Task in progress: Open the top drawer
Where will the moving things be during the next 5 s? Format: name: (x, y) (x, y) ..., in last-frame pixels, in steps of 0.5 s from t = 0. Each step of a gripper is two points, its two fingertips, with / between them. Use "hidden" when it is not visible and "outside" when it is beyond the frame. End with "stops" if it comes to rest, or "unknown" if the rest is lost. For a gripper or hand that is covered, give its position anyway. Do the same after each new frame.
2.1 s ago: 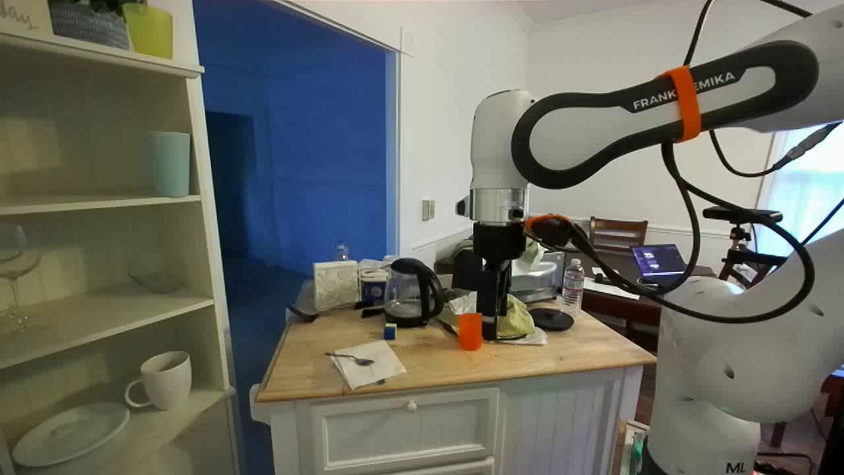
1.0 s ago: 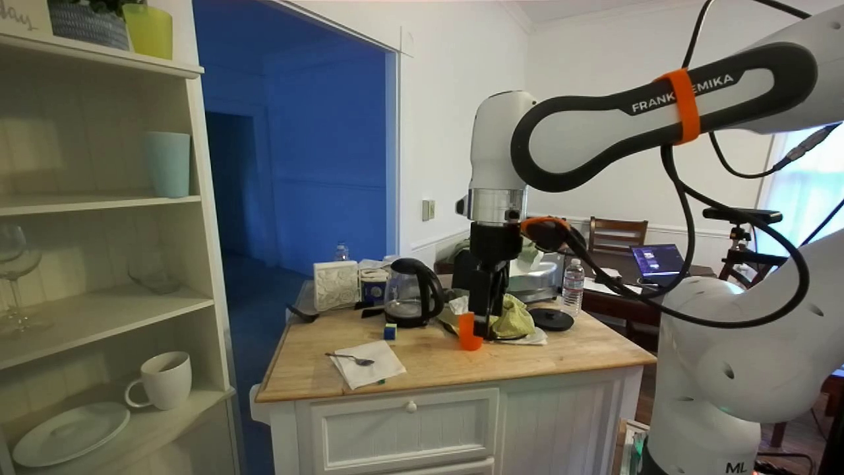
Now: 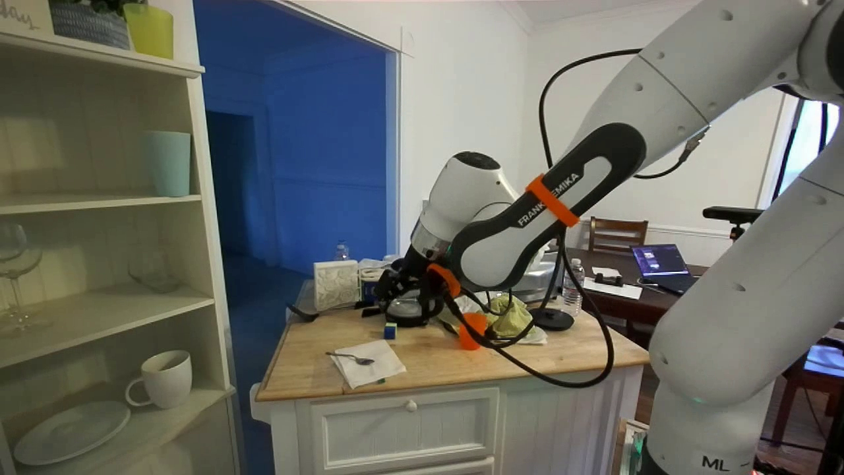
gripper: (418, 303)/(382, 309) (450, 323)/(414, 333) (449, 320)/(413, 330) (461, 341)/(426, 351) (467, 371)/(432, 381) (462, 382)/(426, 390) (455, 382)/(419, 388) (457, 395)/(421, 403) (446, 400)/(410, 404) (434, 401)/(398, 404) (427, 406)/(392, 409)

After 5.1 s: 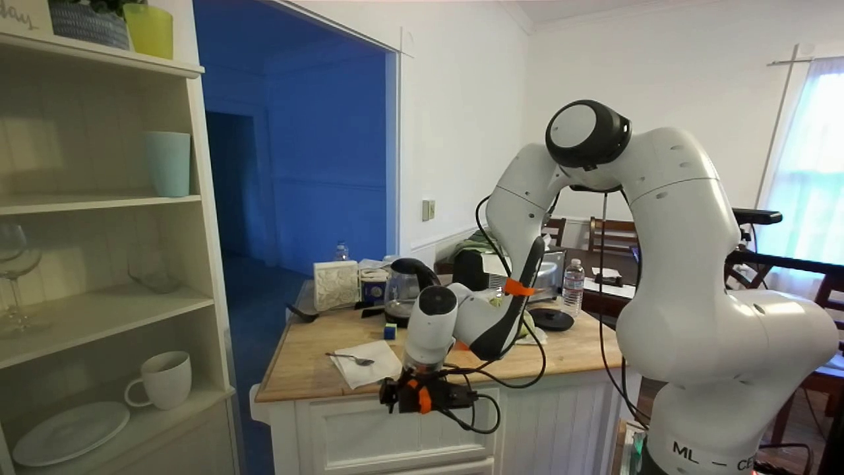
gripper: (426, 407)/(391, 409) (415, 408)/(390, 410) (414, 413)/(403, 413) (408, 417)/(407, 417) (411, 417)/(403, 418) (416, 411)/(388, 413) (419, 402)/(383, 403) (423, 401)/(388, 401) (423, 403)/(390, 402) (420, 405)/(393, 405) (418, 407)/(393, 406)

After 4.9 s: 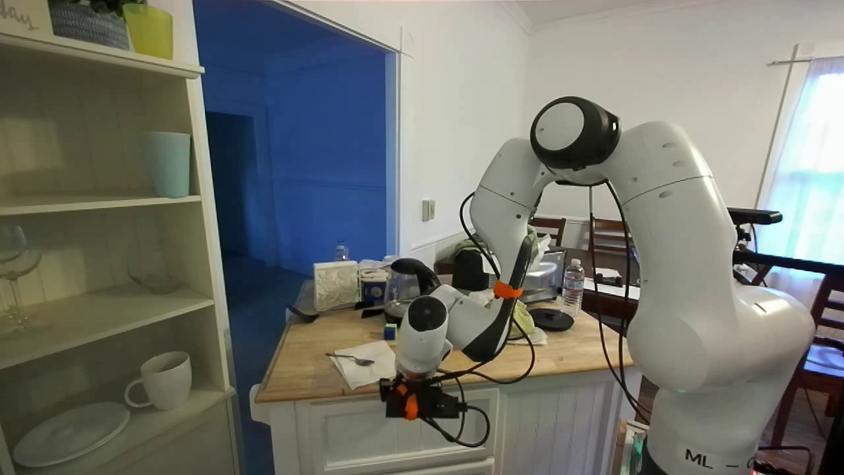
white top drawer: (406, 426) (406, 426) (406, 426) (406, 427) (408, 431) (409, 436) (410, 442) stops
gripper: (417, 406)/(393, 405) (415, 408)/(397, 408) (415, 409)/(403, 409) (416, 410)/(404, 410) (417, 419)/(406, 420) (421, 443)/(409, 444) (425, 469)/(412, 470) outside outside outside outside

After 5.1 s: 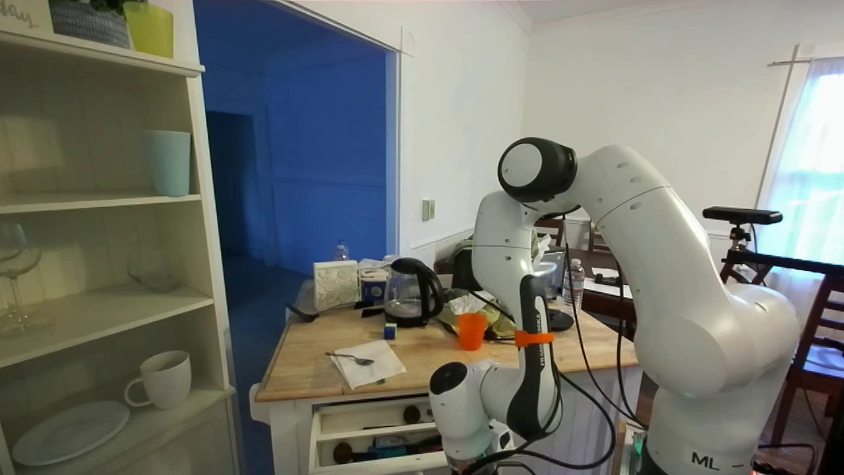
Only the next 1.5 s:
gripper: outside outside outside (450, 396)/(415, 426)

